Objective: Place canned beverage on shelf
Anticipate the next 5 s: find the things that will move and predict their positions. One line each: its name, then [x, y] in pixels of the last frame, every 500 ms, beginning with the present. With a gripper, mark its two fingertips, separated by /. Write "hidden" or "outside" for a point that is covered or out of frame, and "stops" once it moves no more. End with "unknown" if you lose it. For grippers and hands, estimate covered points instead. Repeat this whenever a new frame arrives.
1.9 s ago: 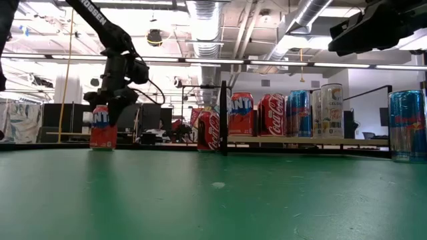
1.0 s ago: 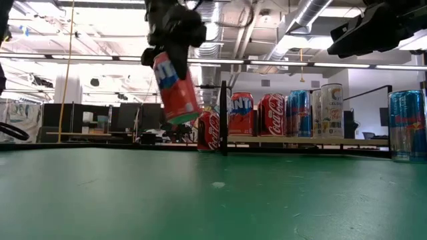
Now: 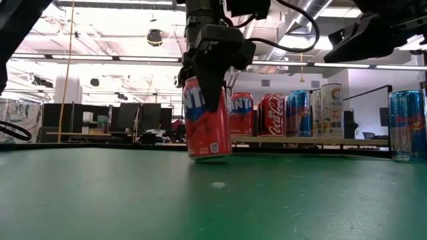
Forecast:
red Fanta can: [207, 118] [211, 120] [211, 120] [211, 120] [211, 120] [211, 120] [211, 120] [211, 120] [211, 120] [218, 113] [232, 99]
robot's left gripper: [203, 119]/[213, 115] [205, 114]/[219, 101] [187, 61]/[175, 48] [178, 35]/[171, 20] [155, 57]/[141, 44] [156, 48]/[142, 36] [155, 52]/[141, 37] [155, 56]/[142, 41] [154, 58]/[141, 43] [154, 58]/[141, 43] [154, 61]/[140, 47]
robot's right gripper: [326, 61]/[325, 61] [326, 60]/[325, 61] [310, 40]/[310, 40] [261, 8]/[259, 13] [202, 43]/[210, 56] [208, 57]/[222, 69] [211, 43]/[229, 62] [195, 69]/[218, 82] [198, 82]/[221, 93] [200, 92]/[222, 102] [222, 62]/[237, 75]

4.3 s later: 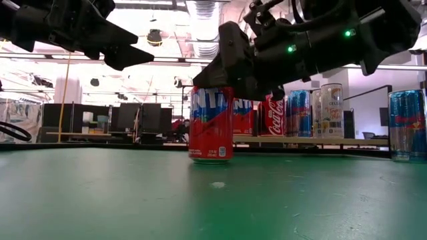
red Fanta can: [211, 120] [226, 105] [238, 100] [250, 103] [257, 107] [260, 110] [261, 111] [261, 111] [260, 111] [251, 111] [250, 111]
robot's left gripper: [154, 58]/[141, 43] [154, 59]/[141, 45] [154, 60]/[141, 46] [153, 62]/[140, 48] [153, 63]/[141, 50] [153, 63]/[141, 50] [153, 63]/[141, 50] [153, 63]/[140, 50] [152, 66]/[139, 53] stops
robot's right gripper: [198, 84]/[222, 94] [203, 85]/[223, 93] [249, 52]/[254, 66] [250, 72]/[250, 79] [252, 81]/[255, 87] [253, 88]/[258, 93] [253, 76]/[258, 81] [271, 76]/[274, 77] [276, 103]/[276, 103] [266, 116]/[267, 116] [266, 108]/[267, 108]

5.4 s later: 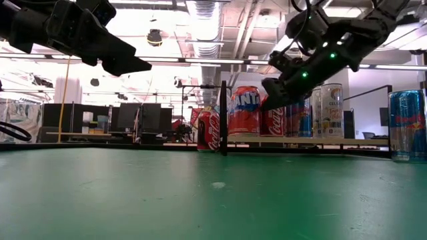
red Coca-Cola can: [209, 131] [209, 131] [209, 131] [209, 131] [209, 131] [209, 131] [209, 131] [195, 109] [223, 71] [299, 87] [301, 99]
robot's left gripper: [152, 67]/[139, 54] [152, 67]/[139, 55] [154, 63]/[149, 48] [180, 84]/[188, 79] [203, 105]/[211, 102] [205, 113]/[213, 113] [207, 117]/[215, 116] [202, 95]/[205, 90] [230, 56]/[232, 48] [299, 68]/[308, 65] [297, 79]/[310, 81]
robot's right gripper: [262, 109]/[262, 109] [261, 112]/[261, 112] [260, 104]/[260, 104] [266, 87]/[266, 87] [267, 89]/[267, 89] [266, 91]/[266, 91] [265, 91]/[266, 91] [269, 79]/[269, 79] [286, 64]/[286, 65] [311, 81]/[312, 81] [330, 90]/[331, 90]

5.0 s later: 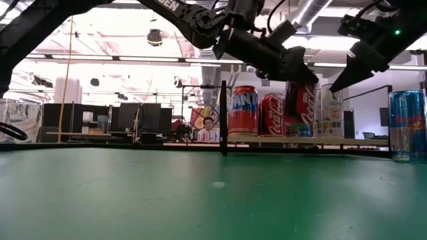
red Coca-Cola can: [301, 99] [295, 102] [286, 111] [286, 111] [287, 111] [287, 111] [287, 111] [287, 111] [287, 111] [285, 112] [283, 112]
robot's left gripper: [297, 79]/[310, 81] [293, 79]/[305, 83] [288, 86]/[299, 90] [286, 87]/[299, 92] [286, 86]/[300, 91] [282, 53]/[293, 60] [190, 30]/[197, 31] [156, 35]/[157, 33] [135, 53]/[135, 53] stops
robot's right gripper: [330, 90]/[331, 90] [320, 87]/[320, 87] [314, 90]/[314, 90] [311, 91]/[311, 91] [311, 91]/[311, 91] [309, 102]/[309, 101] [297, 99]/[297, 99] [296, 100]/[296, 100] [295, 99]/[295, 99] [291, 97]/[292, 97] [282, 101]/[283, 101]

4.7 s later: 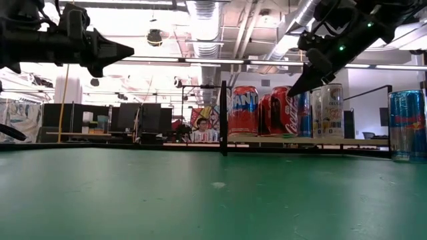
robot's left gripper: [134, 50]/[134, 50] [134, 50]/[134, 50] [134, 51]/[134, 51] [134, 52]/[134, 52] [133, 51]/[133, 51] [133, 52]/[133, 50] [130, 86]/[129, 85] [129, 89]/[128, 87] [130, 85]/[130, 84] [147, 44]/[147, 41] [182, 49]/[182, 46]
robot's right gripper: [289, 95]/[289, 95] [287, 98]/[287, 98] [290, 101]/[290, 101] [312, 83]/[312, 84] [382, 71]/[384, 71] [376, 72]/[386, 72] [397, 64]/[421, 67] [412, 73]/outside [390, 65]/[412, 69] [380, 55]/[398, 63] [383, 48]/[383, 54]

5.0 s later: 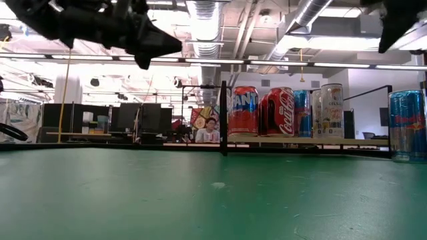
robot's left gripper: [182, 49]/[182, 46] [192, 53]/[192, 50] [191, 56]/[191, 54] stops
robot's right gripper: [383, 48]/[383, 54] [410, 56]/[388, 64] [395, 67]/[384, 73] [391, 72]/[382, 77] [390, 66]/[386, 71] [387, 69]/[387, 73] [383, 74]/[385, 77] [382, 66]/[397, 74] [408, 91]/outside [397, 89]/[425, 93] [391, 100]/[419, 101]

